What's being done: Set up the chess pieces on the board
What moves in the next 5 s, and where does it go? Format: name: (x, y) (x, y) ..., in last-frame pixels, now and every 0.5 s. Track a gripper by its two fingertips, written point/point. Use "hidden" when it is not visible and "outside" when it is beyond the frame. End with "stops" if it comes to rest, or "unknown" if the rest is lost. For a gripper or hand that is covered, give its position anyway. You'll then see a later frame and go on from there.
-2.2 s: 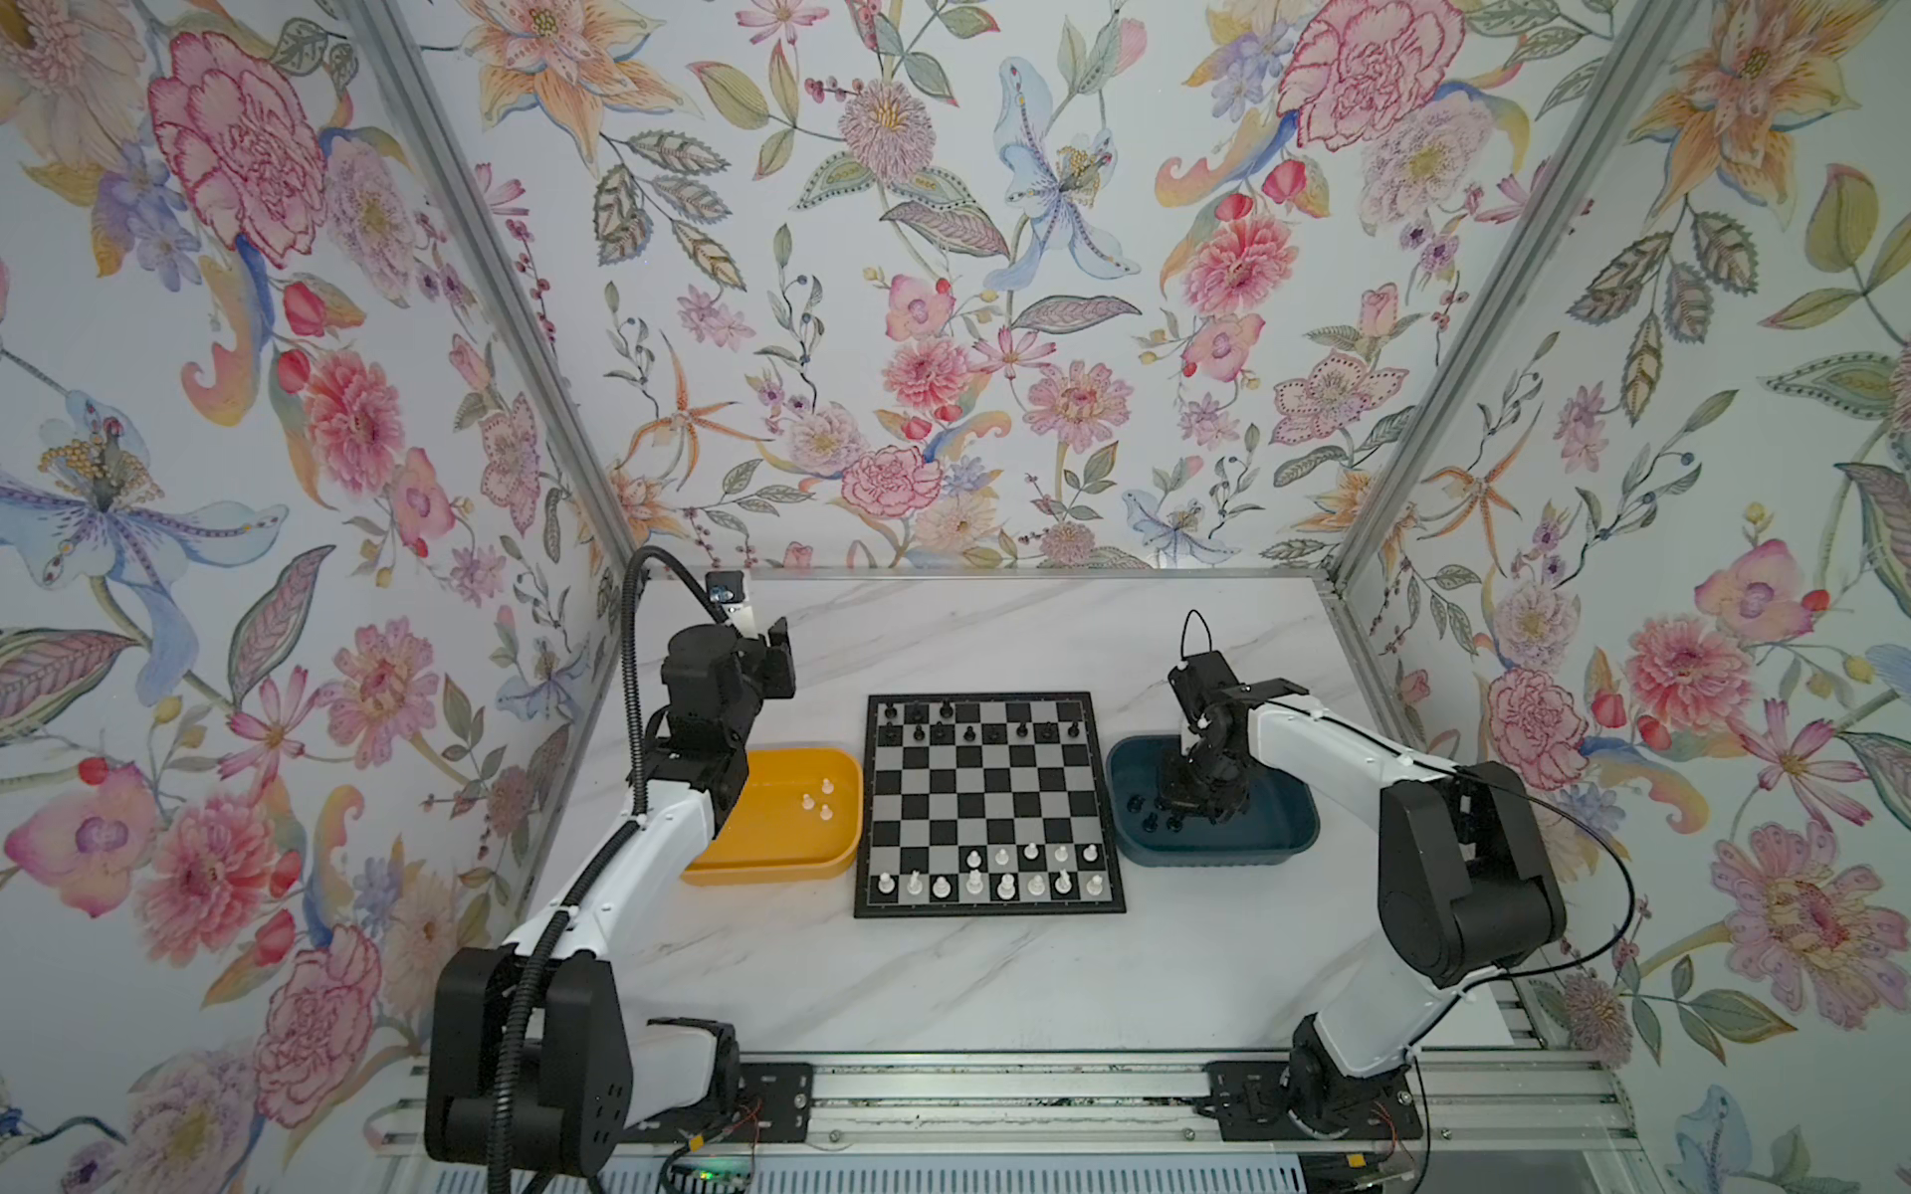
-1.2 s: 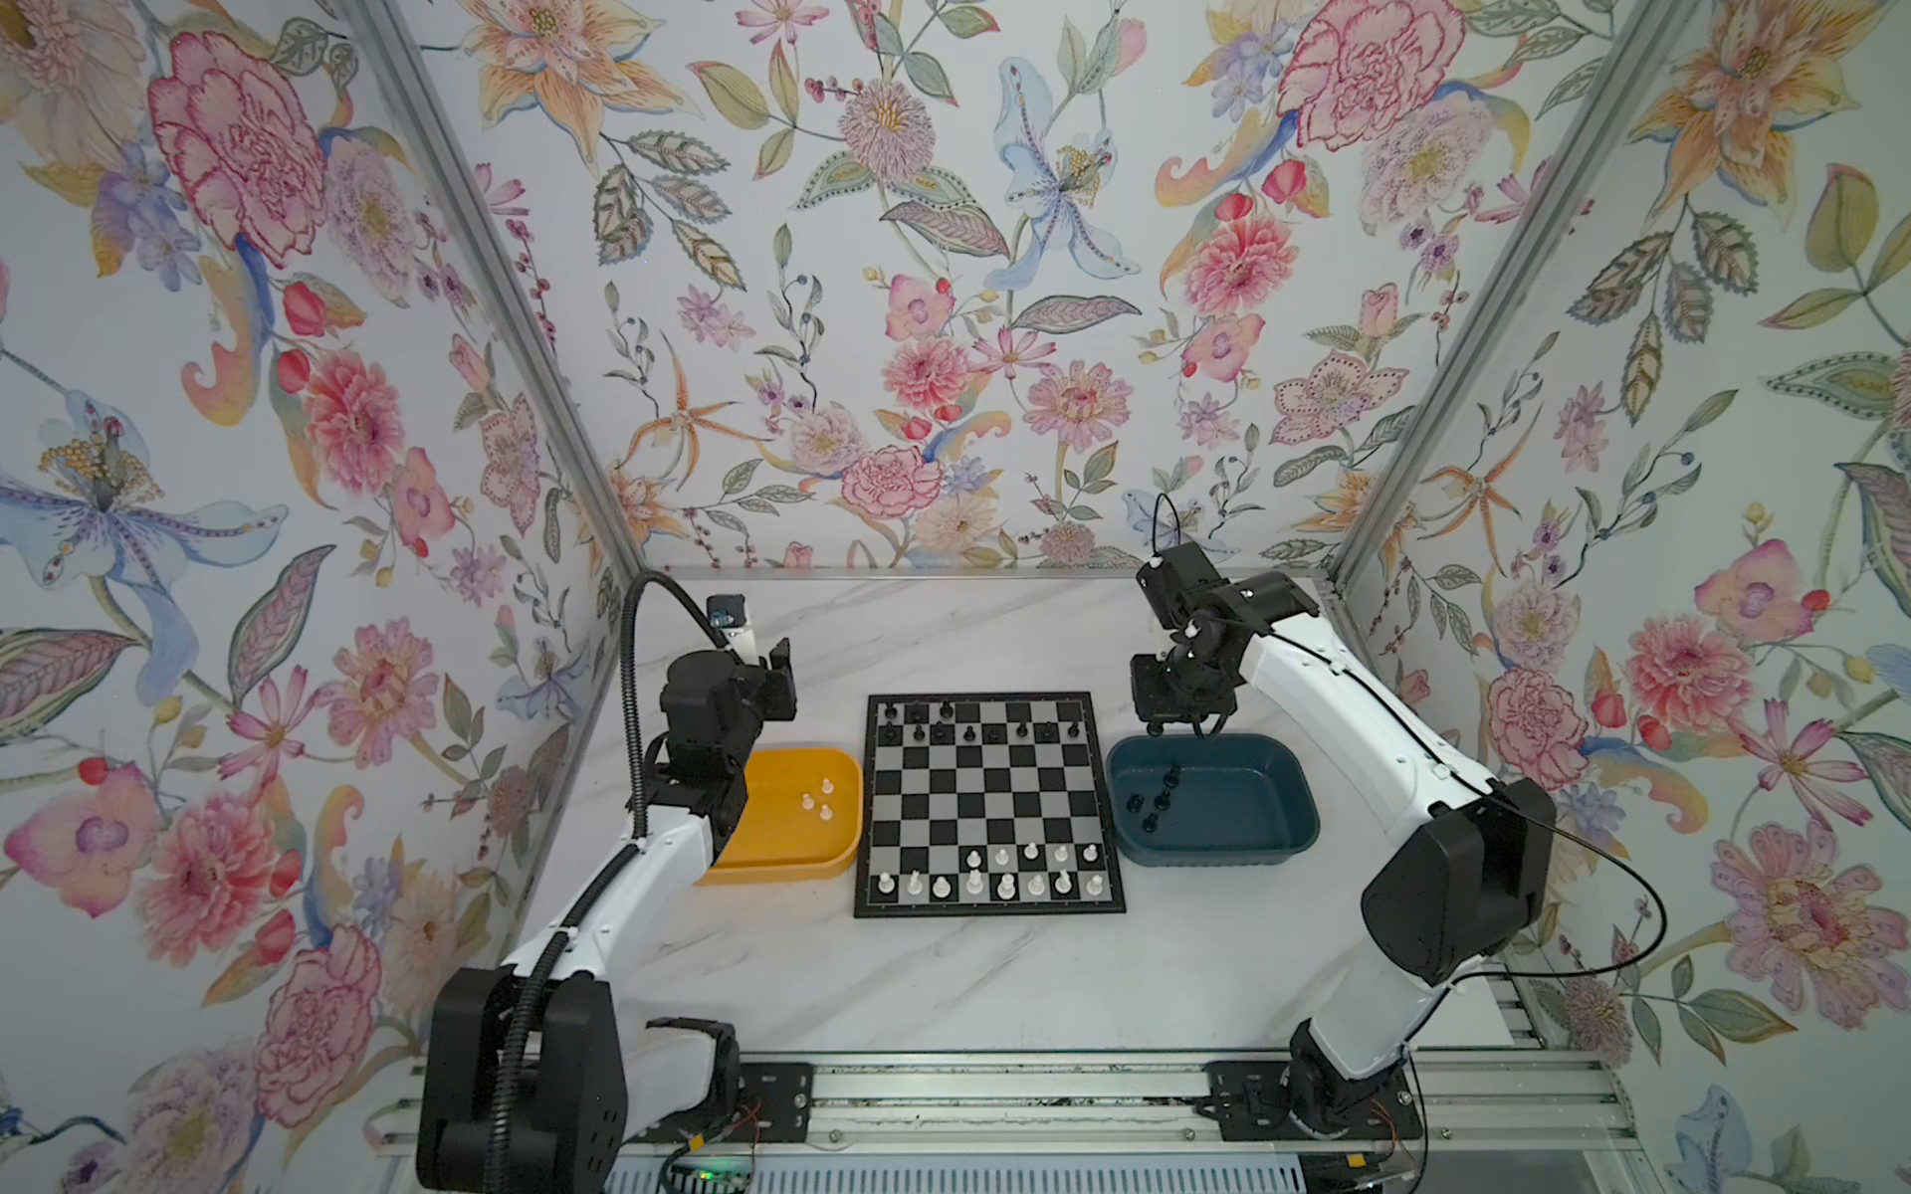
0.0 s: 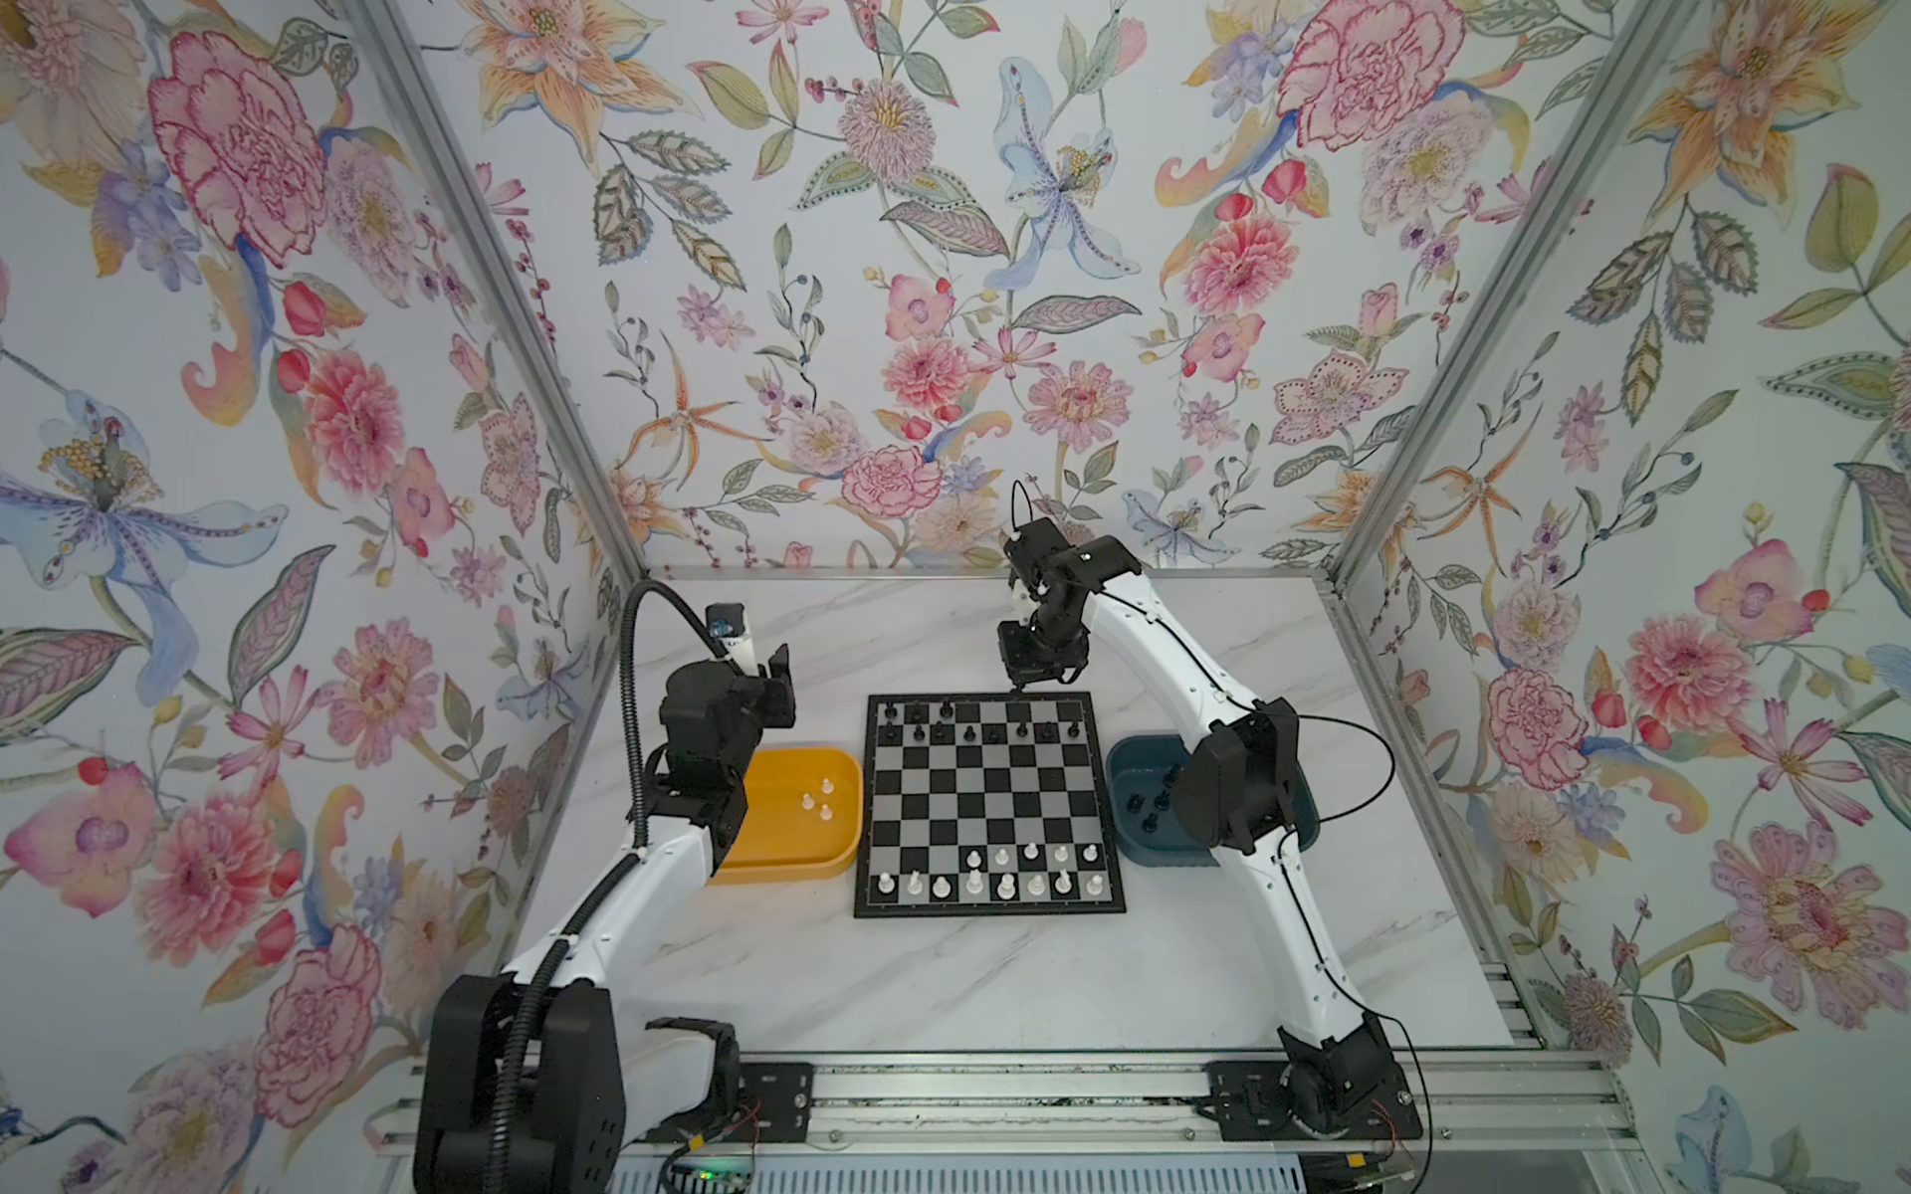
robot's right gripper: (1015, 680)/(1021, 680) (987, 689)/(993, 689) (972, 692)/(978, 692) stops

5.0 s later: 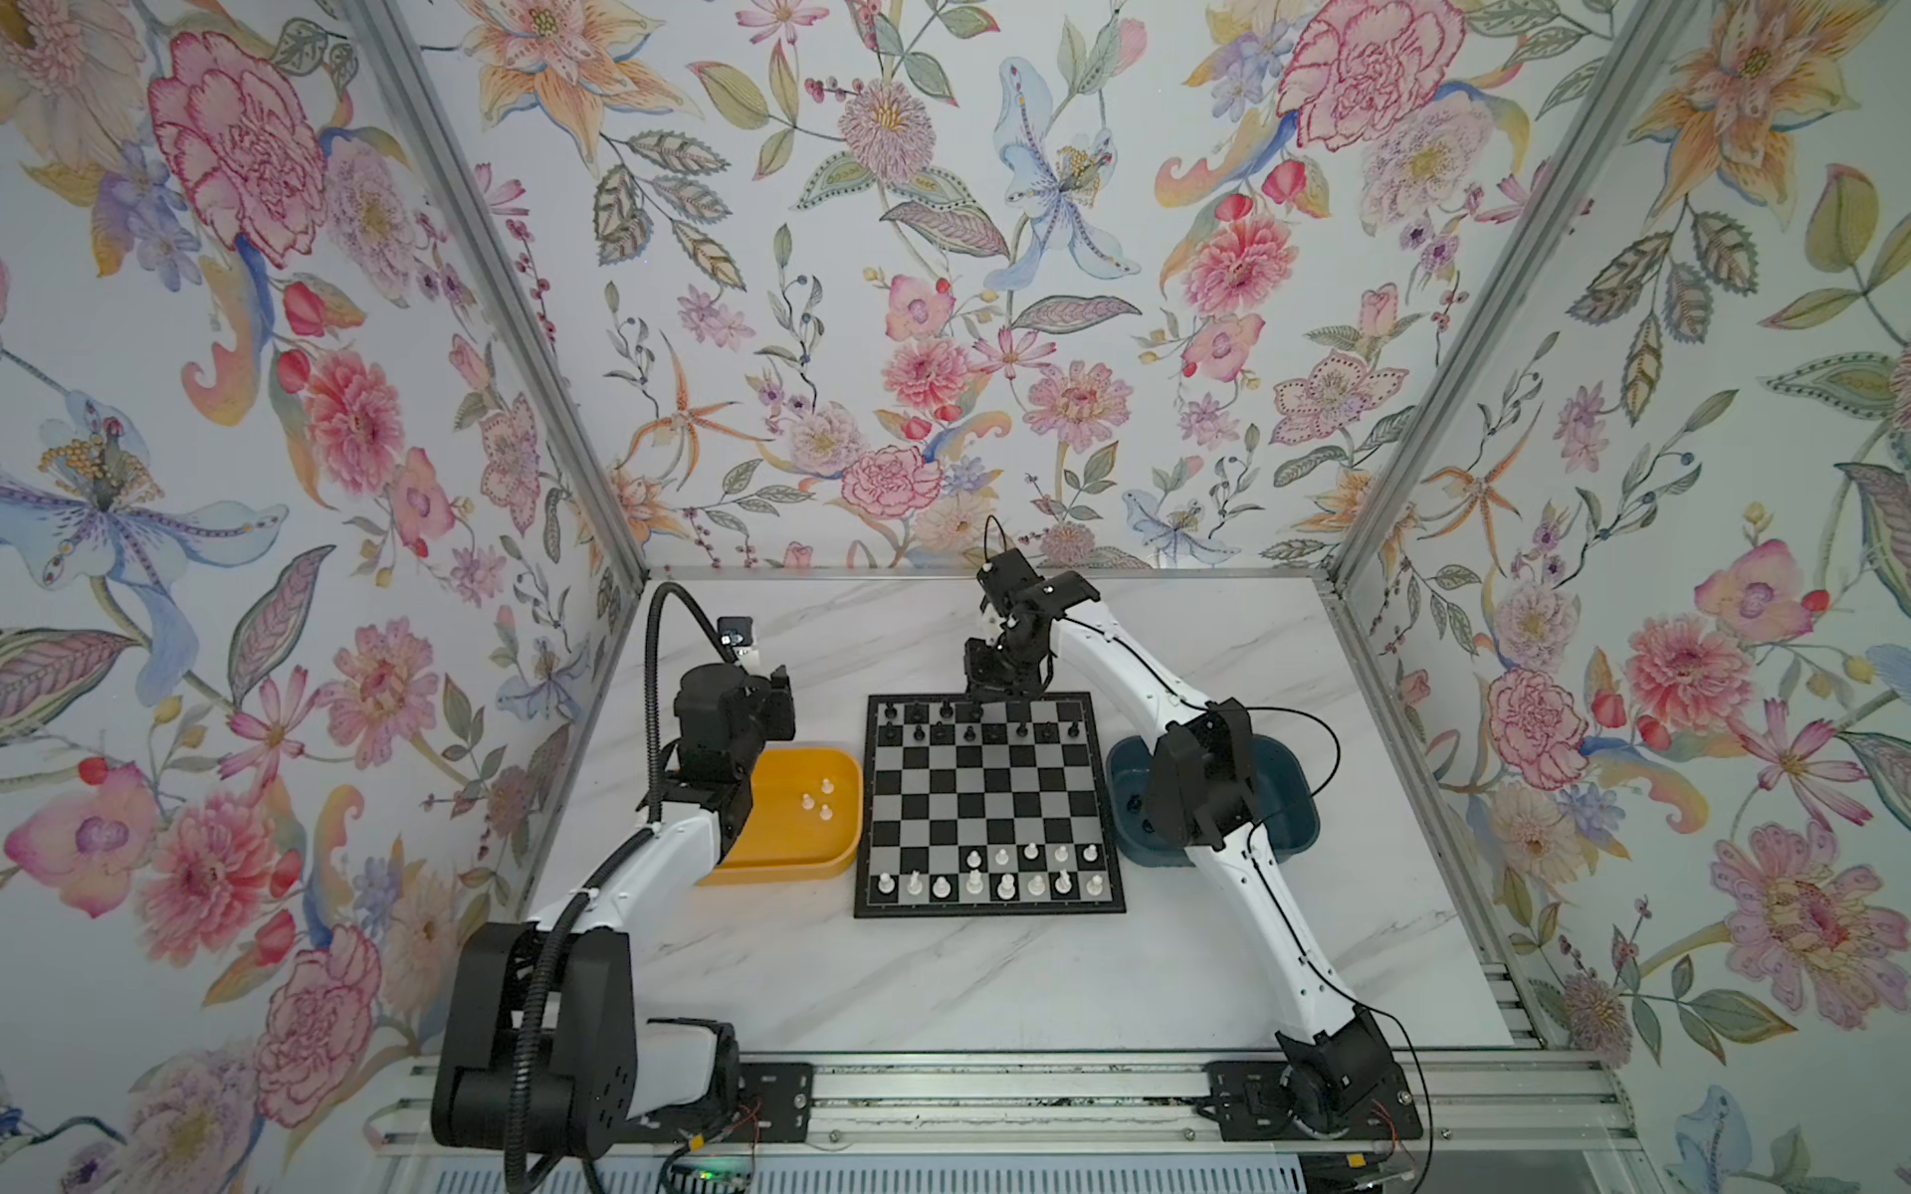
robot's left gripper: (746, 671)/(783, 671) (745, 671)/(782, 671) (745, 671)/(781, 671) (745, 672)/(781, 671) (745, 671)/(782, 671) (744, 671)/(781, 671) (736, 655)/(783, 653) (739, 641)/(788, 636) stops
robot's right gripper: (966, 697)/(978, 699) (962, 698)/(972, 699) (960, 698)/(973, 700) (958, 696)/(974, 699) (960, 691)/(978, 694) (981, 639)/(1001, 641) (1135, 654)/(1158, 656) (1185, 749)/(1210, 754) (1171, 754)/(1191, 758) stops

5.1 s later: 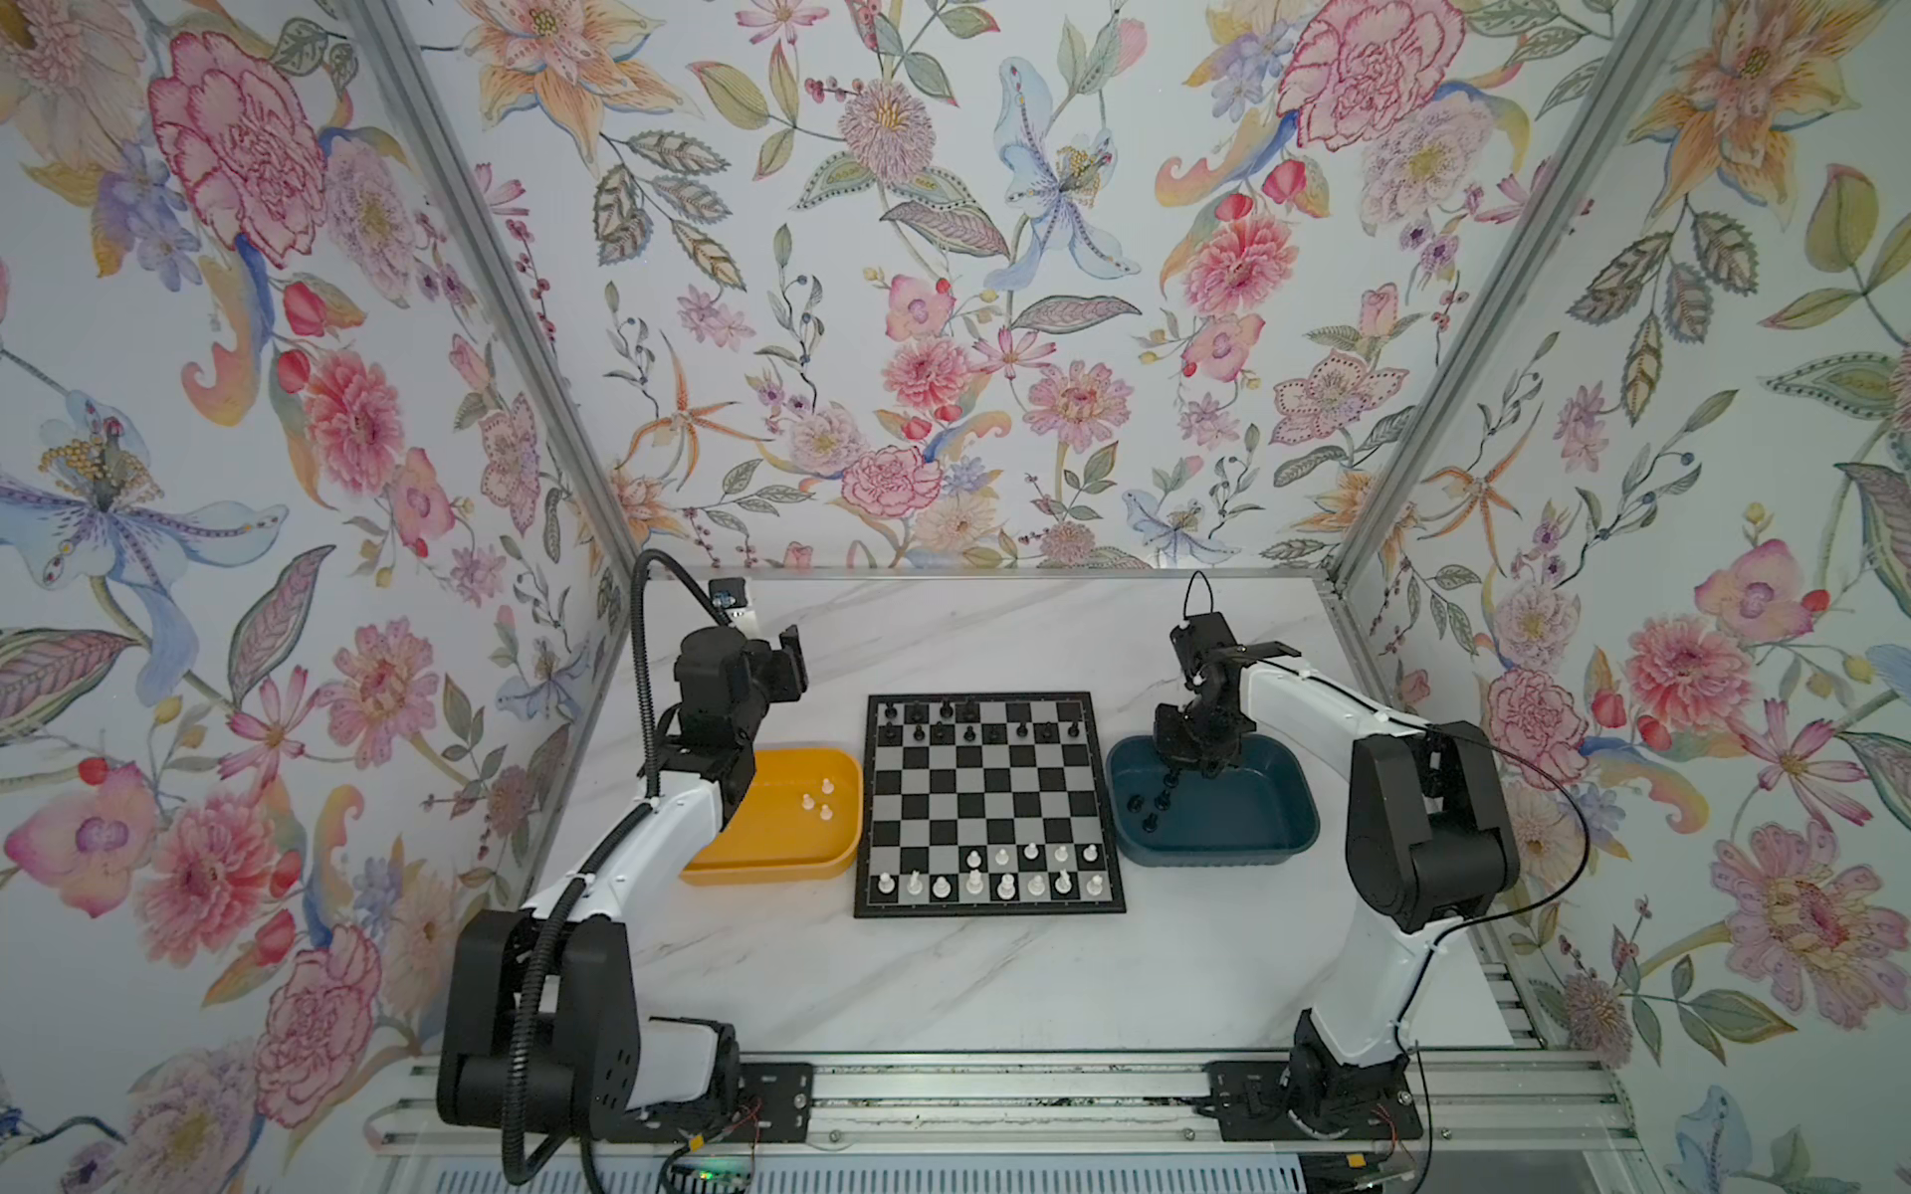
black chess piece: (1170, 779) (1170, 778) (1167, 776) (1156, 738) (1102, 698) (1023, 694) (1000, 701) stops
robot's right gripper: (1167, 763)/(1181, 765) (1167, 766)/(1178, 768) (1165, 766)/(1174, 767) (1161, 731)/(1170, 732) (1106, 673)/(1114, 673) (1013, 680)/(1020, 680) (998, 697)/(1005, 696) (993, 694)/(1001, 693) stops

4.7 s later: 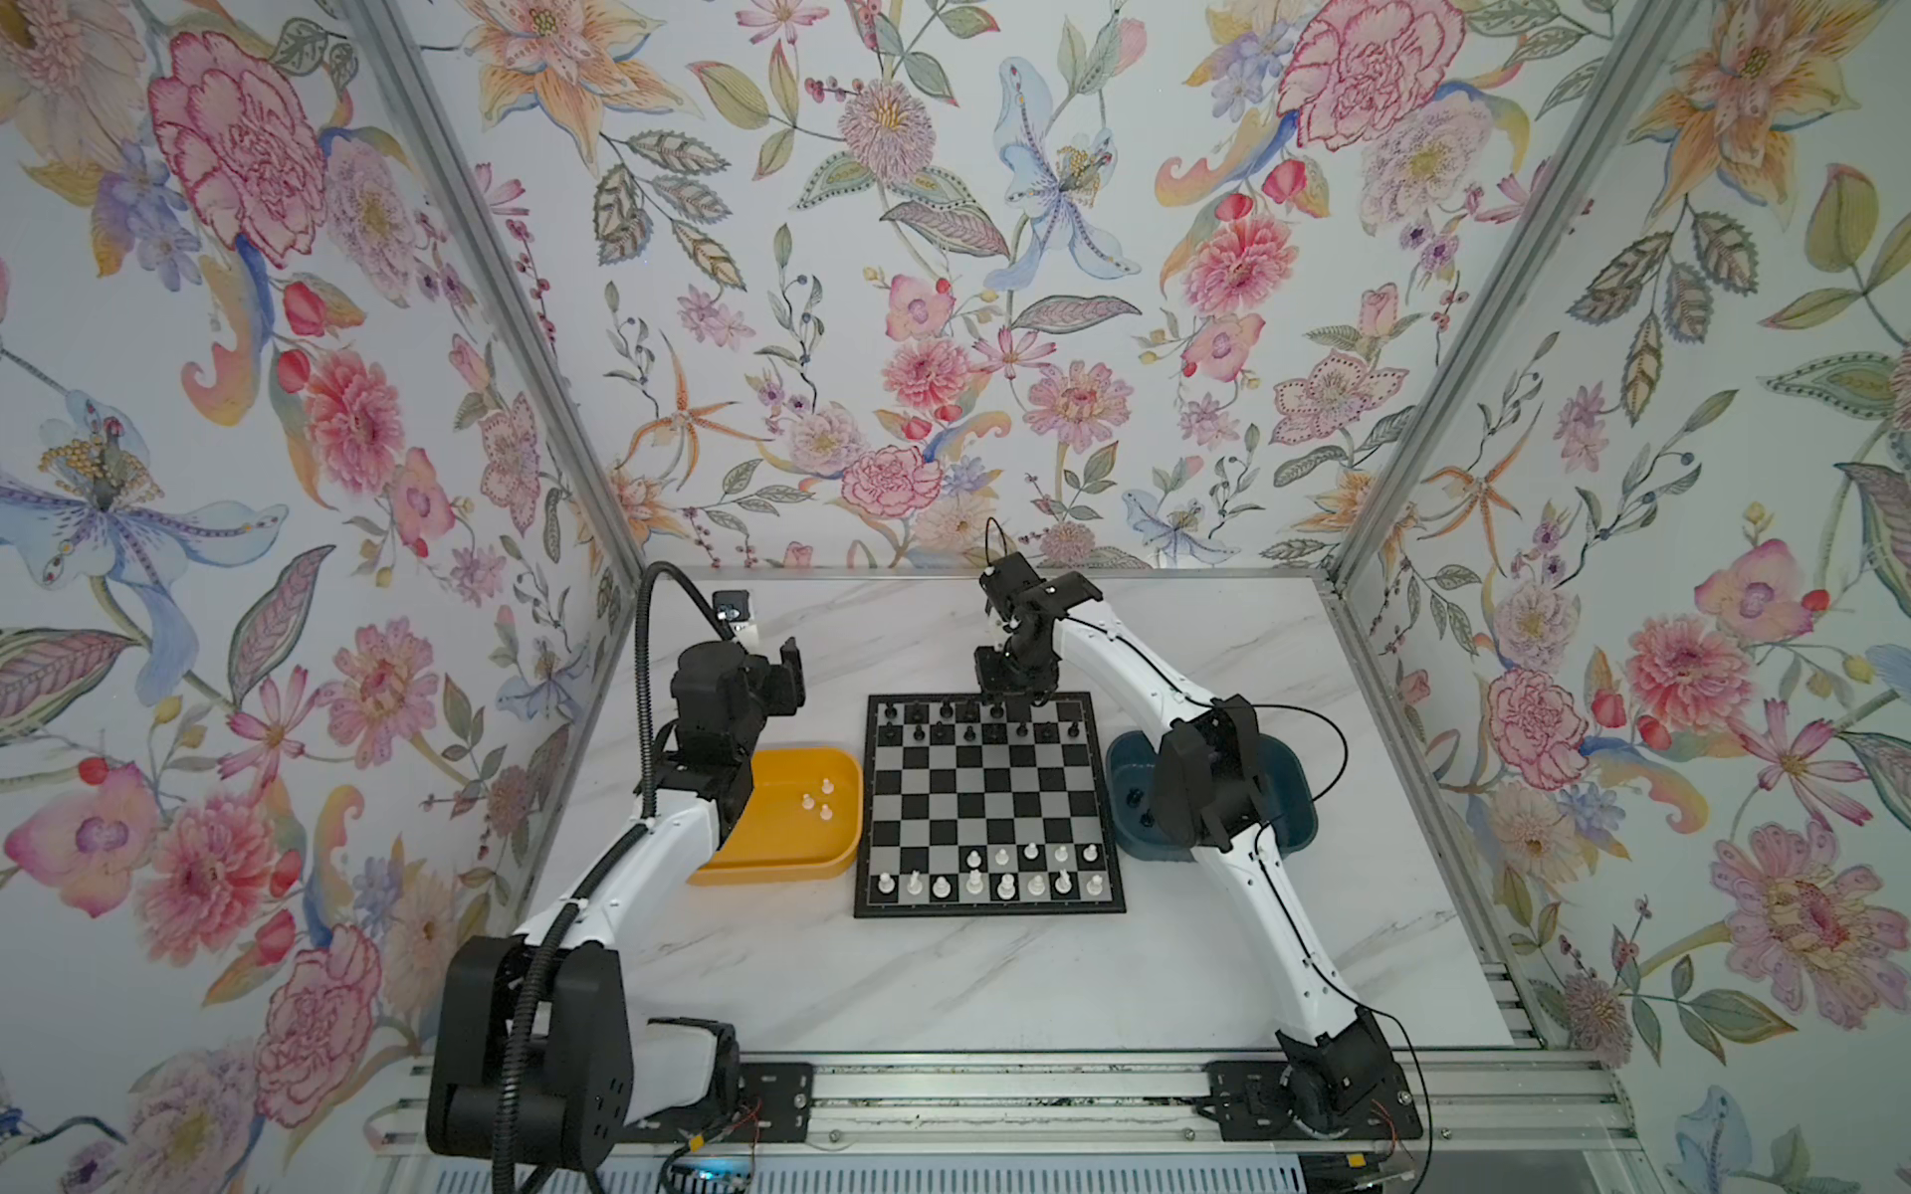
black chess piece: hidden (1158, 794) (1158, 794) (1158, 794) (1158, 794) (1158, 794) (1158, 792) (1157, 766) (1156, 740) hidden (1036, 693)
robot's right gripper: (982, 701)/(1003, 700) (982, 676)/(1005, 675) (1040, 637)/(1068, 635) (1162, 722)/(1187, 725) (1177, 773)/(1199, 777) (1158, 783)/(1176, 785) (1156, 789)/(1170, 791) (1158, 792)/(1165, 793) (1164, 754)/(1170, 755) (1107, 671)/(1113, 671) (1036, 682)/(1041, 681)

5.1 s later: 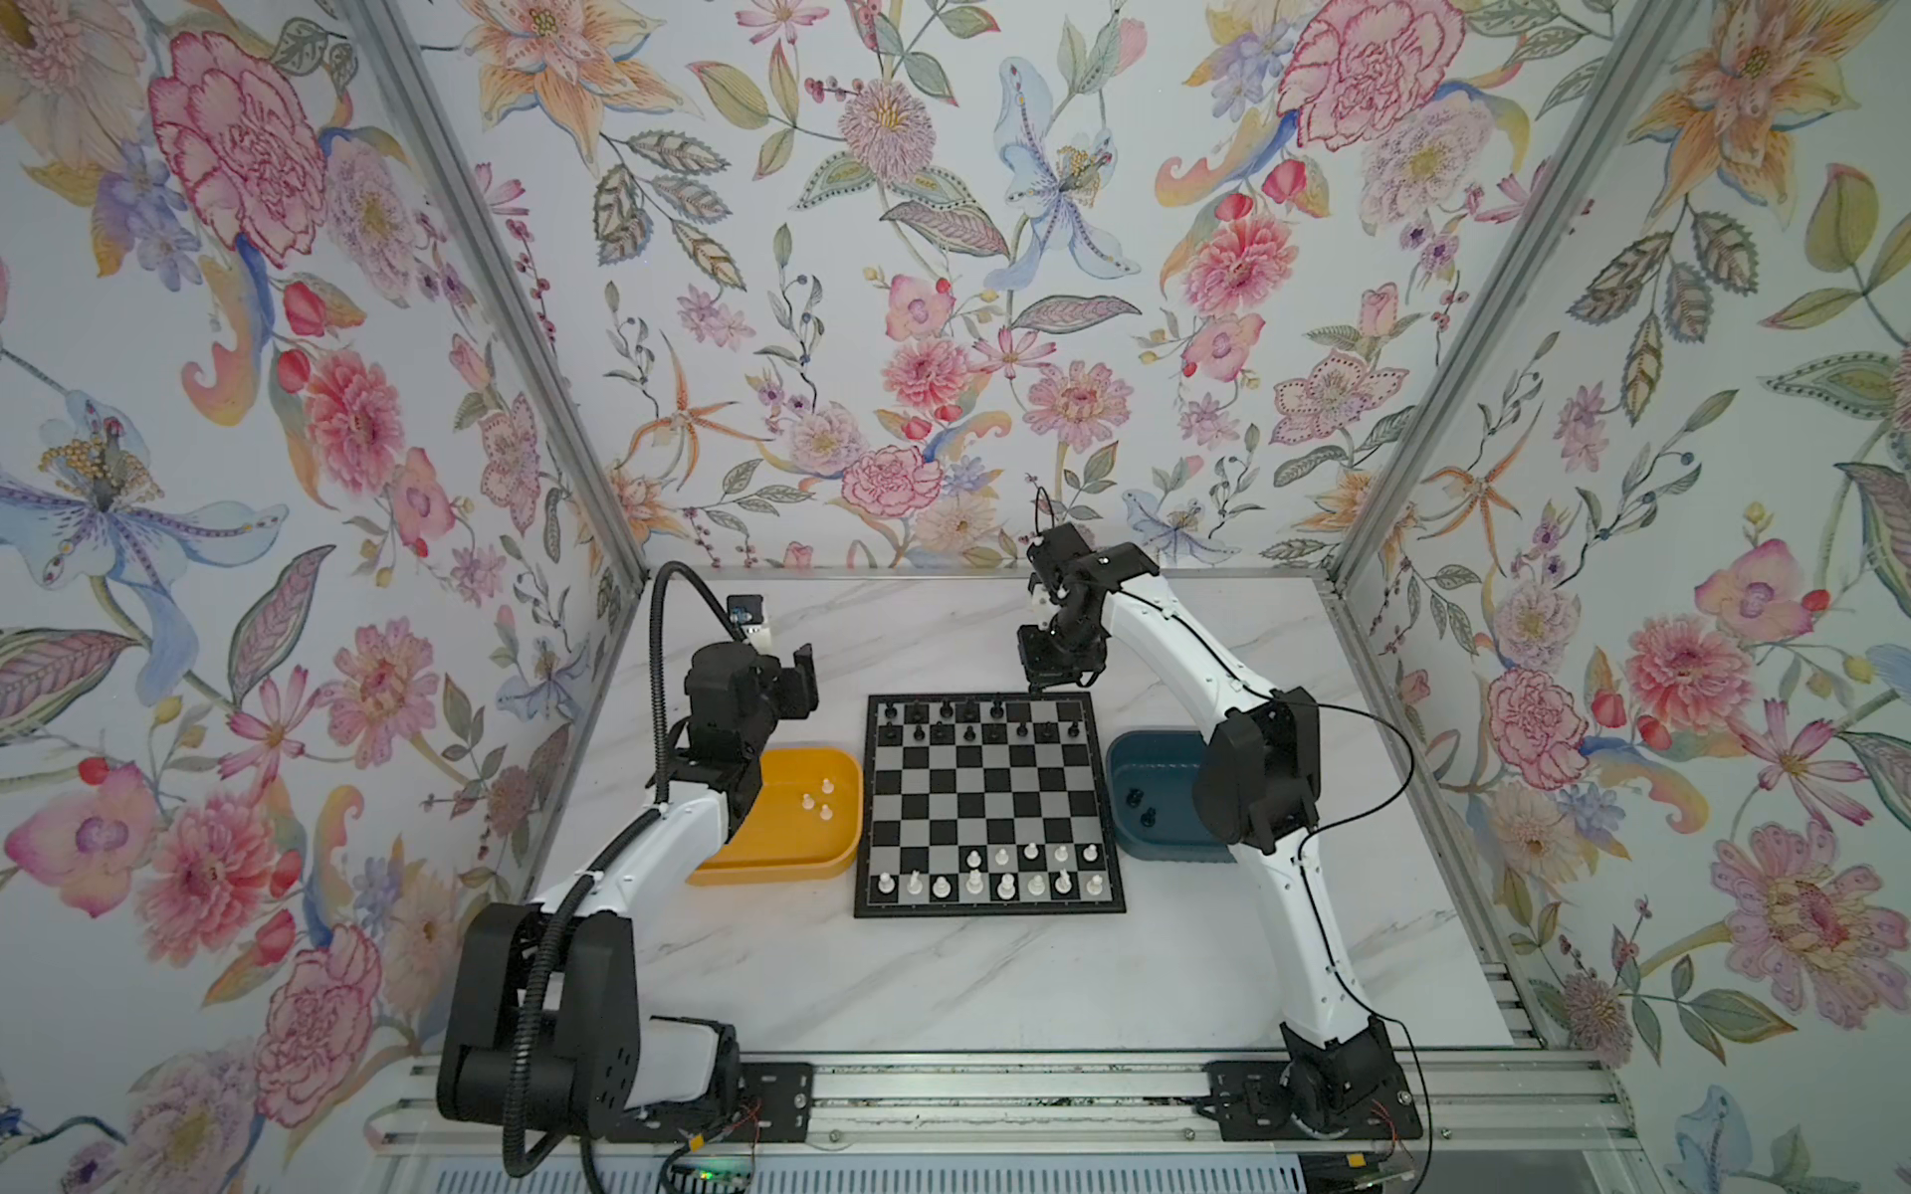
robot's left gripper: (758, 650)/(811, 649) (757, 650)/(810, 649) (757, 650)/(810, 649) (757, 650)/(810, 649) (757, 650)/(810, 649) (756, 654)/(809, 653) (744, 653)/(798, 652) (764, 771)/(803, 770) (785, 794)/(816, 793) (794, 798)/(817, 797) (800, 801)/(813, 800)
robot's right gripper: (1033, 683)/(1039, 683) (1021, 700)/(1026, 700) (1019, 704)/(1025, 704) (1013, 706)/(1027, 706) (1009, 702)/(1028, 702) (1047, 632)/(1070, 632) (1114, 668)/(1138, 668) (1137, 666)/(1158, 669) stops

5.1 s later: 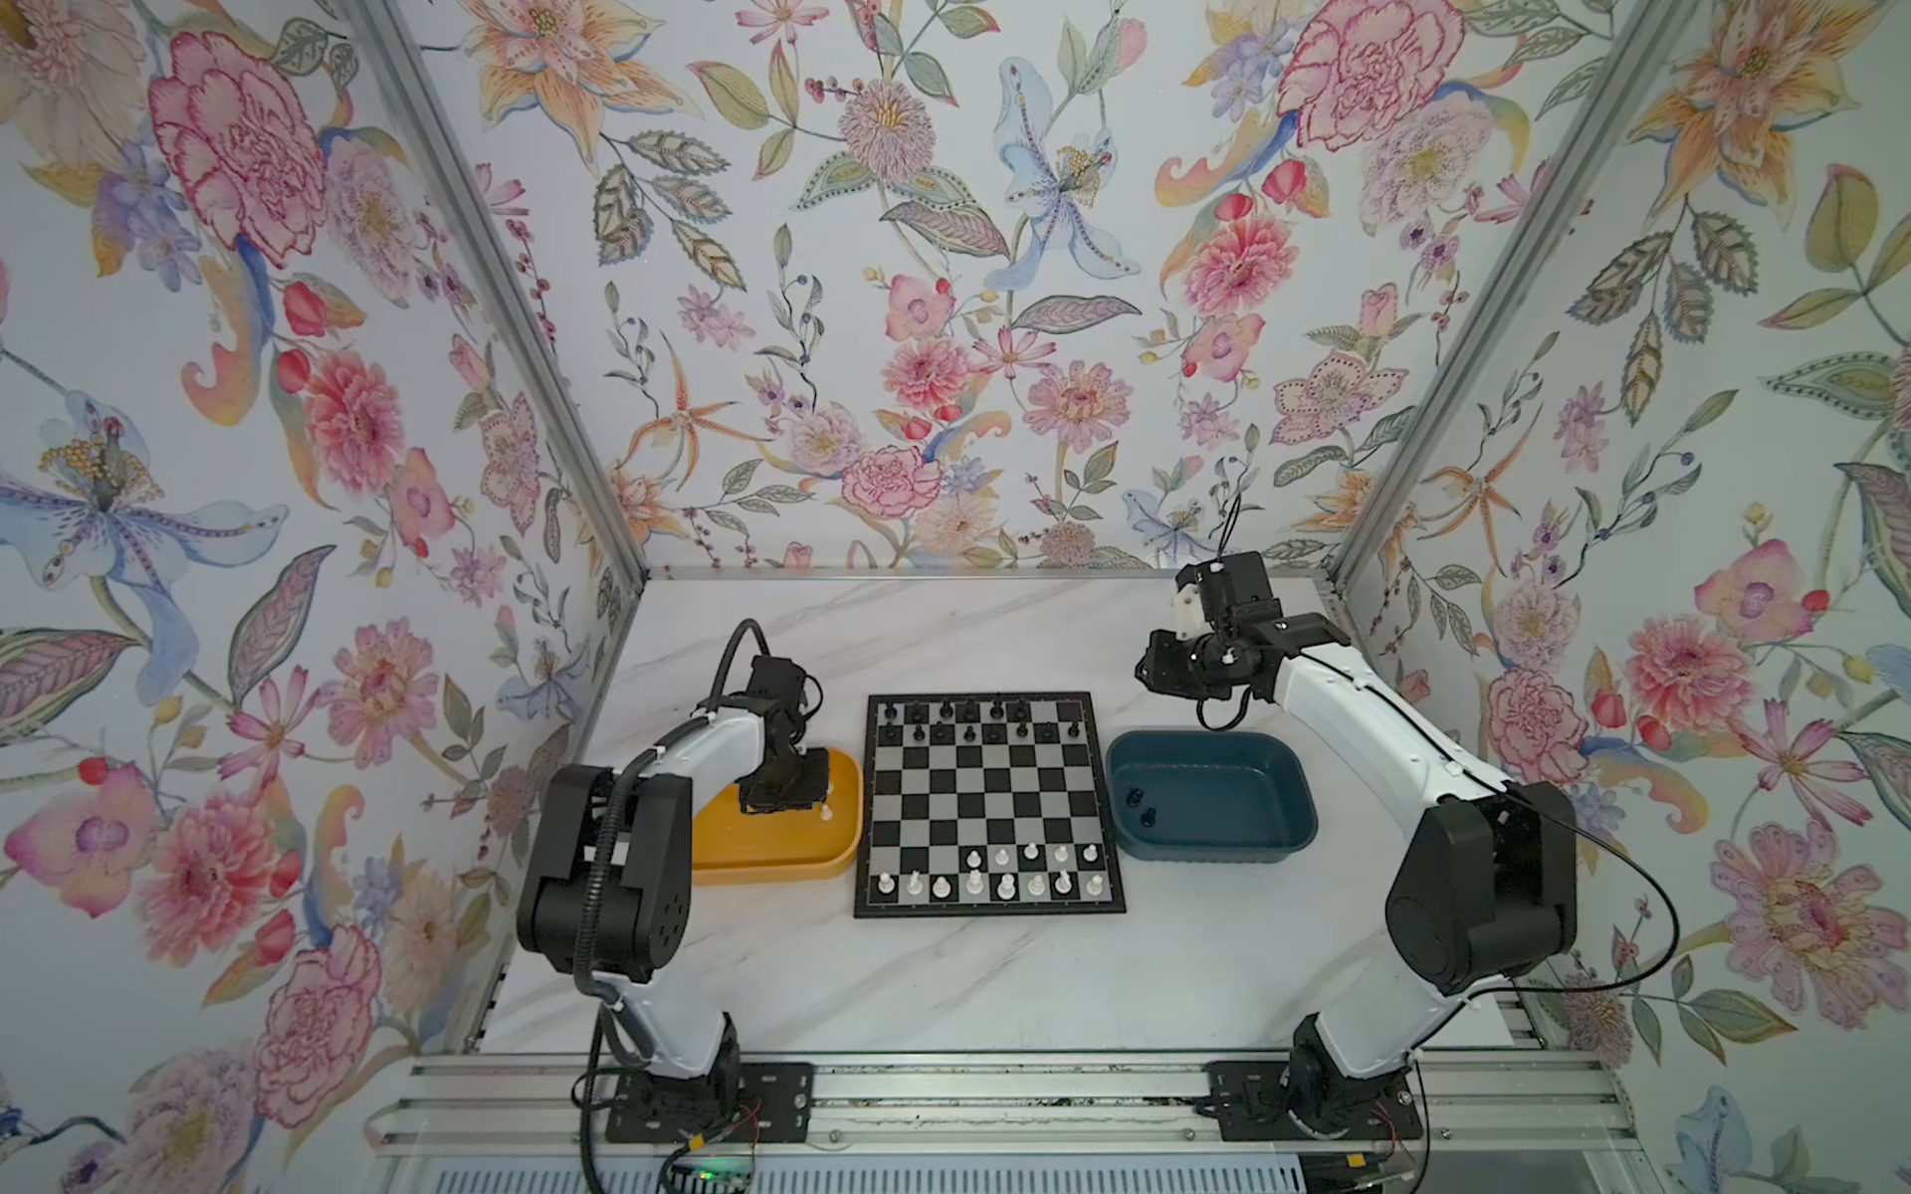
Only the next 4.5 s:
robot's left gripper: (801, 801)/(812, 800) (809, 791)/(814, 791) (850, 727)/(855, 727) (919, 777)/(924, 779) (939, 819)/(943, 822) (945, 840)/(950, 842) (942, 855)/(947, 858) (940, 856)/(952, 862) (936, 845)/(955, 855) (858, 790)/(880, 794)
robot's right gripper: (1137, 672)/(1154, 676) (1137, 672)/(1154, 676) (1137, 686)/(1153, 689) (1135, 707)/(1151, 710) (1132, 723)/(1147, 726) stops

